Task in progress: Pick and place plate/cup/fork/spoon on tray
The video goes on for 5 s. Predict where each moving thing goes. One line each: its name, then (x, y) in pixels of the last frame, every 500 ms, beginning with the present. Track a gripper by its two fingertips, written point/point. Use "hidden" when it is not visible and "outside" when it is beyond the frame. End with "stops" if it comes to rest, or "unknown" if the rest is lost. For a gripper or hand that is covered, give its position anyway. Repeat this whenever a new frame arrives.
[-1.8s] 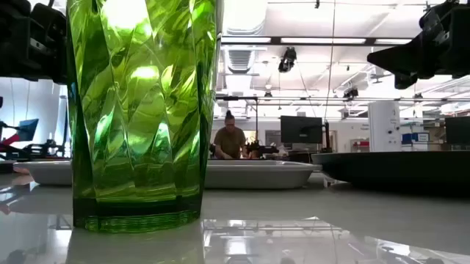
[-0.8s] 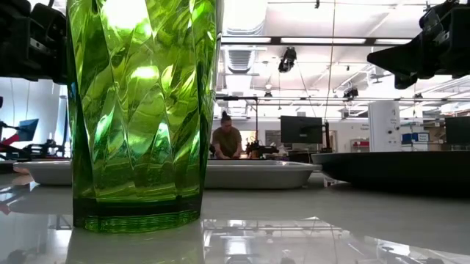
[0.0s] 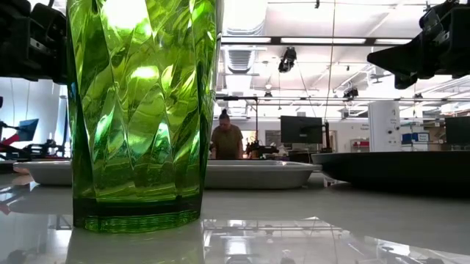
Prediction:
robot's left gripper: (119, 74)/(119, 74) (119, 74)/(119, 74) (119, 74)/(119, 74) (117, 26)/(117, 26) (113, 10)/(113, 10) outside outside outside outside outside (148, 18)/outside
robot's right gripper: (370, 68)/(370, 68) (370, 68)/(370, 68) (370, 67)/(370, 68) (370, 61)/(370, 61) (370, 52)/(370, 52) (378, 15)/(378, 15) (383, 2)/(383, 2) outside (379, 4)/(379, 4) (371, 15)/(370, 15) (370, 15)/(370, 15)

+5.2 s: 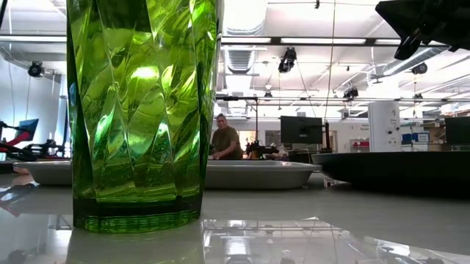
green faceted cup: (142, 110) (144, 108) (136, 105) (147, 79) (235, 24) (222, 51) (193, 95) (169, 130) (174, 131) (176, 136) (176, 136)
robot's left gripper: (155, 17)/outside (152, 36)/outside (152, 31)/(154, 6) (160, 0)/outside outside (199, 47)/(199, 47) (170, 91)/(170, 91) (156, 107)/(156, 107) (159, 109)/(159, 109) (162, 114)/(162, 114) (159, 112)/(164, 111)

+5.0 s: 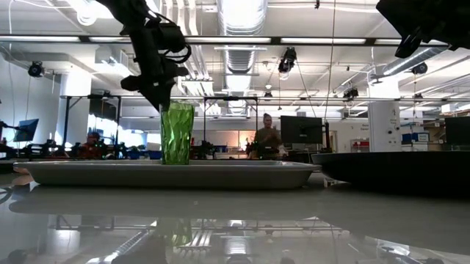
dark round plate: (404, 172) (404, 172) (404, 172) (404, 172) (404, 172) (404, 172) (404, 172) (404, 172) (400, 171) (391, 161) (386, 135)
light grey rectangular tray: (169, 175) (169, 175) (169, 175) (169, 175) (169, 175) (169, 175) (169, 175) (169, 175) (161, 175) (156, 175) (156, 175)
robot's left gripper: (159, 112)/(164, 111) (164, 78)/(168, 76) (187, 16)/(188, 10) (168, 11)/(168, 4) (168, 12)/(168, 6) (165, 8)/(165, 1) outside (161, 1)/outside stops
robot's right gripper: (371, 13)/(371, 13) (374, 9)/(374, 9) (351, 26)/(351, 26) (391, 88)/(391, 88) (392, 101)/(392, 102) (357, 117)/(351, 118) (364, 148)/(358, 147) (363, 158)/(357, 156) (370, 176)/(368, 175) (361, 143)/(360, 143) (355, 106)/(355, 106)

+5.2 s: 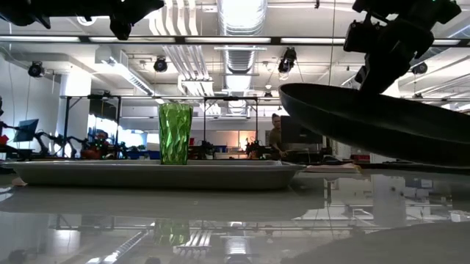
dark round plate: (385, 124) (347, 83) (262, 58) (198, 114) (180, 148) (176, 149) (175, 152) (175, 156) (175, 159) (175, 159) (163, 159)
robot's right gripper: (355, 101)/(355, 101) (344, 81)/(344, 81) (283, 82)/(283, 82) (233, 120)/(233, 120) (224, 138)/(225, 138) (223, 141)/(223, 141) (222, 146)/(223, 147) (239, 136)/(244, 138) (269, 146)/(269, 146) (261, 154)/(261, 155) (259, 162)/(259, 162)

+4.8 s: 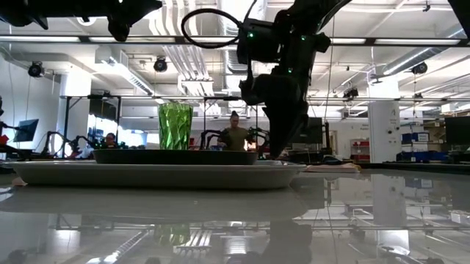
dark round plate: (175, 159) (146, 159) stops
robot's left gripper: (160, 4)/outside (160, 5)/outside (161, 23)/(161, 16) (129, 110)/(134, 103) (70, 138)/(75, 138) (59, 155)/(62, 156) (43, 162)/(54, 165) (36, 168)/(50, 172) (43, 170)/(48, 172) (53, 163)/(56, 164) (73, 141)/(75, 142)
robot's right gripper: (271, 160)/(271, 160) (220, 137)/(220, 137) (242, 105)/(242, 105) (269, 40)/(269, 40) (284, 34)/(284, 34) (284, 40)/(283, 40) (294, 60)/(294, 60) (298, 65)/(298, 65) stops

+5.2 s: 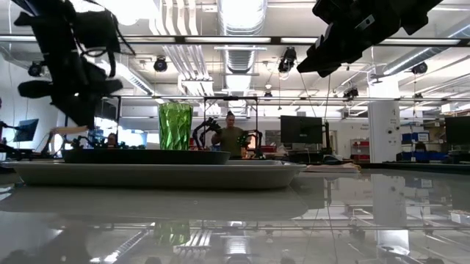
fork with wooden handle: (76, 129) (126, 77) (172, 32) (194, 23) (222, 42) (238, 59) (246, 74) (245, 75) (245, 75) (244, 76) (244, 79)
robot's left gripper: (87, 128)/(89, 128) (142, 66)/(144, 65) (173, 31)/(175, 29) (198, 22)/(200, 20) (229, 41)/(230, 39) (238, 49)/(240, 48) (243, 72)/(246, 71) stops
robot's right gripper: (298, 65)/(298, 65) (298, 65)/(298, 65) (311, 62)/(311, 62) (329, 33)/(329, 33) (331, 26)/(331, 26) (320, 49)/(320, 49) (305, 61)/(305, 63) (273, 56)/(276, 66) (246, 56)/(251, 69) (245, 57)/(249, 64) (247, 58)/(247, 58)

